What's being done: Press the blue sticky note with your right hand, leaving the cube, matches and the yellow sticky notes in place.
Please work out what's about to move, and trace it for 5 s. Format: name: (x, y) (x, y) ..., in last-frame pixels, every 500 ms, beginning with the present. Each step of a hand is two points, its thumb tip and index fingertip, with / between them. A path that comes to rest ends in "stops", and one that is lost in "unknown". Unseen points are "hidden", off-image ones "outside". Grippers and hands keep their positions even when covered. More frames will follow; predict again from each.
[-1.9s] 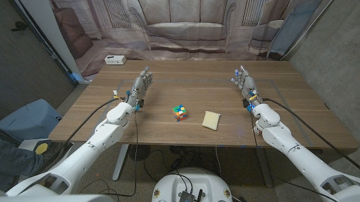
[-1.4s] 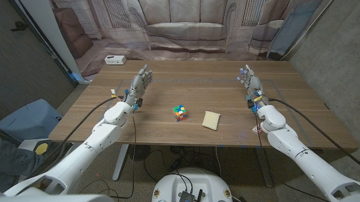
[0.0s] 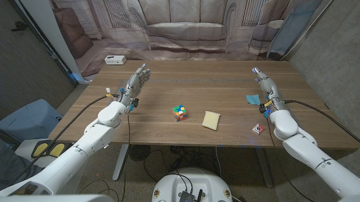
left robot hand: (145, 64)/(148, 70) (145, 64)/(149, 69) (146, 64)/(149, 69) (148, 65)/(150, 70) (149, 65)/(151, 70) (150, 65)/(151, 70) (150, 66)/(152, 71) stops
right robot hand: (255, 68)/(253, 70) (254, 72)/(257, 71) (253, 75)/(258, 71) (251, 77)/(259, 72) (250, 79)/(259, 73) (248, 81)/(258, 75) (247, 85)/(256, 78) (246, 89)/(254, 82) (245, 93)/(251, 86) (243, 97)/(248, 91) (241, 98)/(246, 92)

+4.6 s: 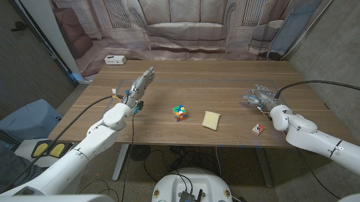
robot's right hand: (243, 92) (241, 93) (240, 94) (241, 95) (241, 97) (242, 98) (243, 95) (243, 96) (244, 98) (243, 101) (243, 101)

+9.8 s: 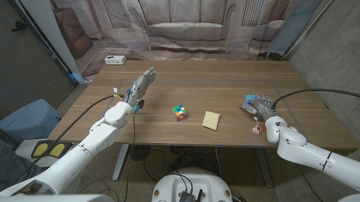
right robot hand: (240, 106)/(248, 101) (240, 107)/(248, 102) (240, 108)/(248, 102) (240, 109)/(248, 103) (241, 108)/(249, 103) (241, 108)/(249, 102) (240, 107)/(249, 101) (240, 105)/(249, 97) (241, 103)/(249, 93) (241, 101)/(249, 89) (240, 95)/(249, 83)

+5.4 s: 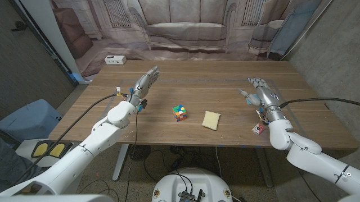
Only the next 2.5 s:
right robot hand: (239, 90)/(249, 79) (240, 86)/(248, 77) (241, 81)/(248, 75) (243, 77)/(247, 74) (249, 73)/(245, 75) (249, 71)/(242, 75)

